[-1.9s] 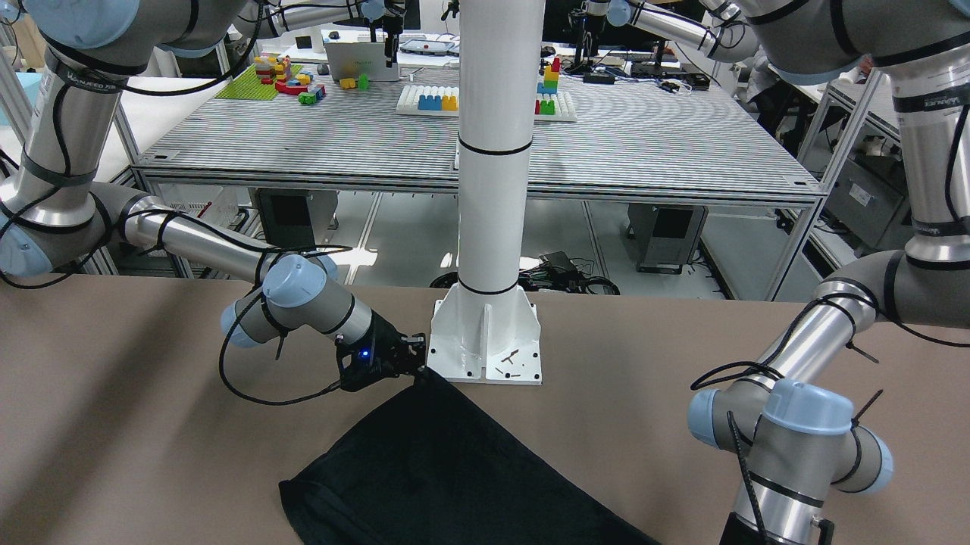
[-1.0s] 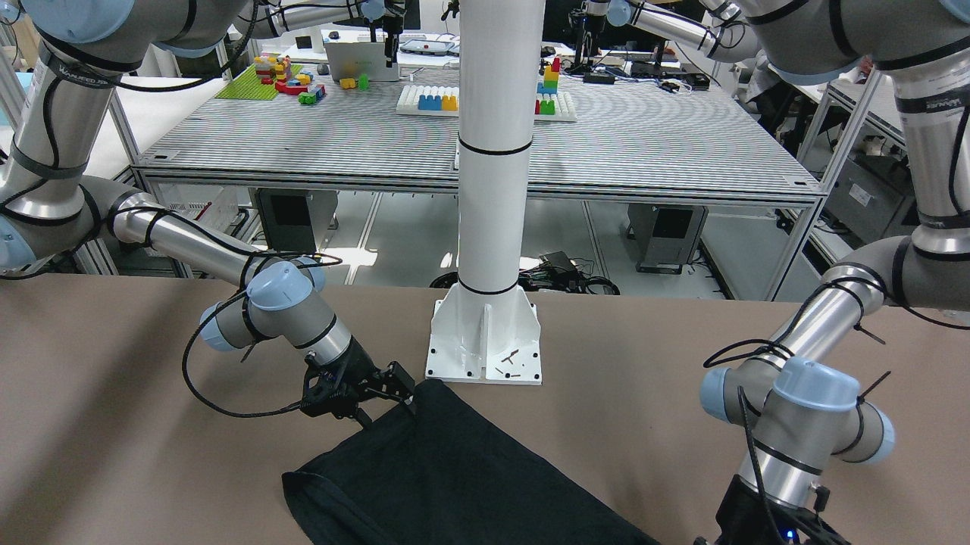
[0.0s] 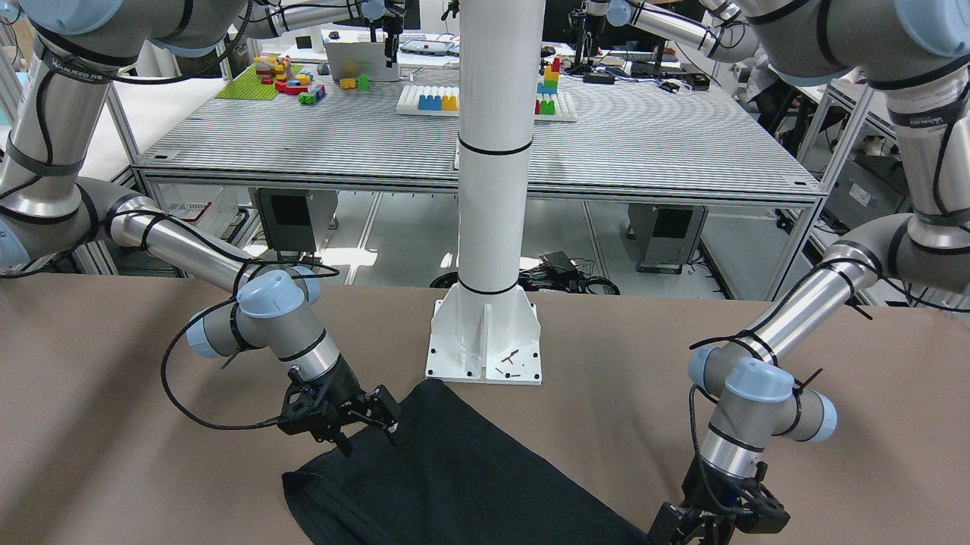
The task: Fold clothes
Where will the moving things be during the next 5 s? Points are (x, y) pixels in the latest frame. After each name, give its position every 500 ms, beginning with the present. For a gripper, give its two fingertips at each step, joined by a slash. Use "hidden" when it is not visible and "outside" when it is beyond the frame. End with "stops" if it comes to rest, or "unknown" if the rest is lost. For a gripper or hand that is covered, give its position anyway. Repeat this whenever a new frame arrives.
left gripper: (349, 454)/(396, 442) (349, 457)/(395, 447) (348, 459)/(394, 450) (347, 461)/(394, 452) (346, 462)/(393, 452) (345, 464)/(392, 453) (341, 469)/(389, 458) (330, 485)/(383, 473) (318, 500)/(377, 489) (311, 510)/(373, 498) outside
right gripper: (655, 543)/(694, 543) (648, 543)/(684, 543) (644, 543)/(670, 543) (647, 543)/(655, 543) outside outside outside outside outside outside outside

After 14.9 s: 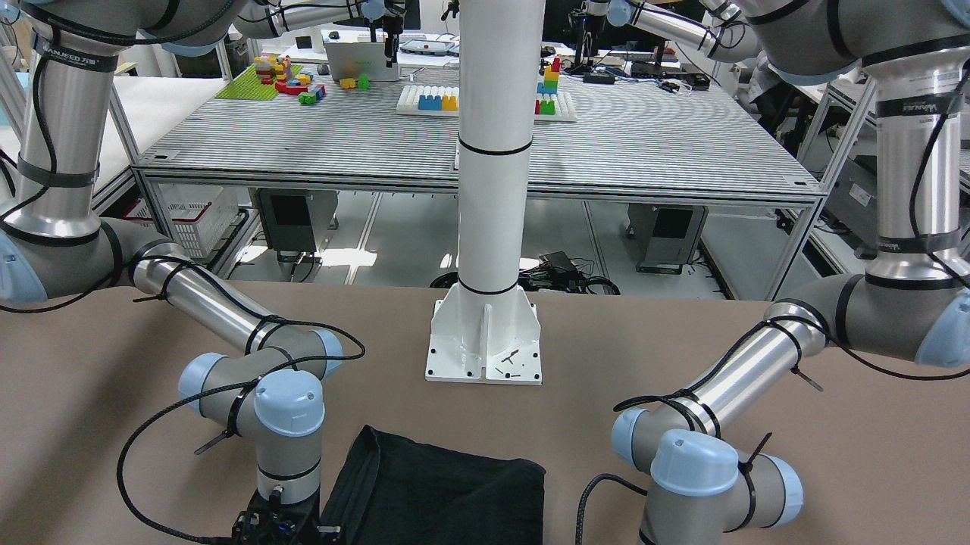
left gripper: outside outside outside outside outside outside outside (291, 533)/(355, 531) (304, 517)/(363, 518) (328, 489)/(378, 495) (351, 462)/(394, 473)

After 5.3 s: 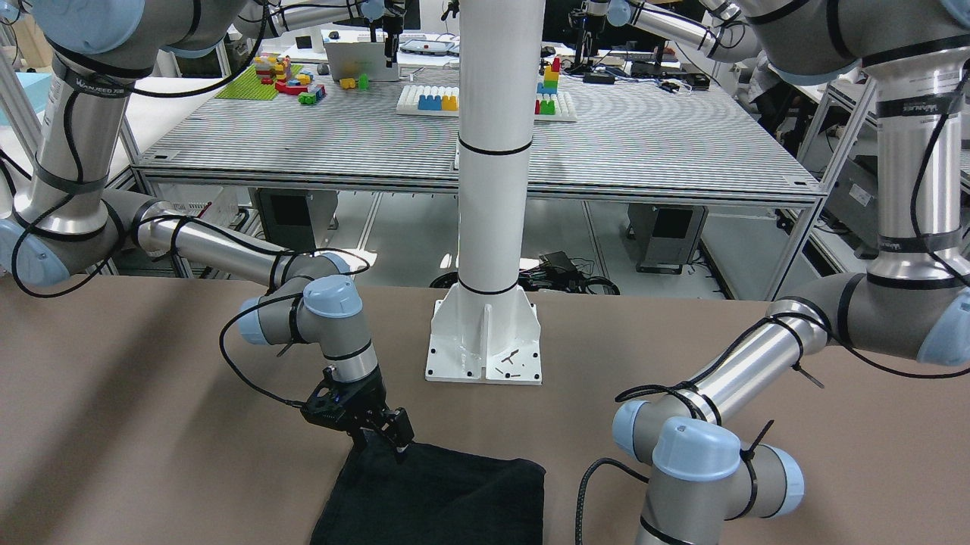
left gripper: (364, 447)/(402, 460) (382, 456)/(408, 464) (401, 465)/(414, 468) (413, 467)/(419, 467) (413, 456)/(420, 456) (414, 448)/(421, 448) stops
right gripper: outside outside outside outside outside (557, 537)/(604, 539) (554, 497)/(593, 510) (548, 468)/(581, 488) (535, 464)/(569, 484) (523, 461)/(557, 480) (530, 464)/(539, 471)

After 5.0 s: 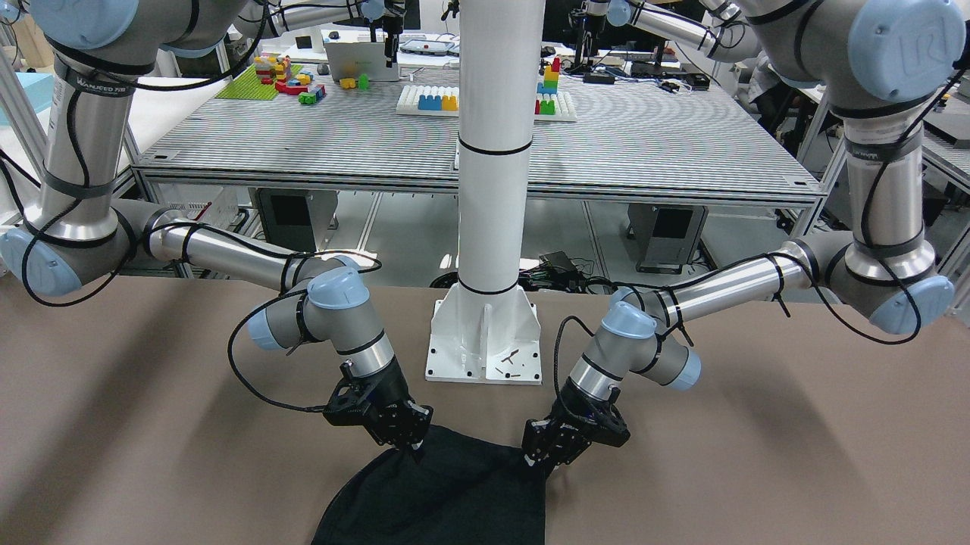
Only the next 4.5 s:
black garment: (441, 495) (440, 491) (434, 473) (428, 451) (426, 473) (424, 501) (422, 523) stops
left gripper: (409, 450)/(417, 450) (409, 446)/(417, 445) (401, 411)/(409, 409) (391, 368)/(398, 367) (374, 417)/(382, 416) (357, 477)/(365, 477) (341, 526)/(355, 526) (327, 541)/(366, 539) (346, 528)/(395, 528) (372, 509)/(427, 511)
right gripper: (530, 465)/(538, 471) (529, 446)/(536, 451) (522, 404)/(528, 409) (513, 357)/(519, 363) (519, 410)/(526, 415) (526, 476)/(534, 481) (529, 529)/(540, 532) (517, 542)/(542, 543) outside outside

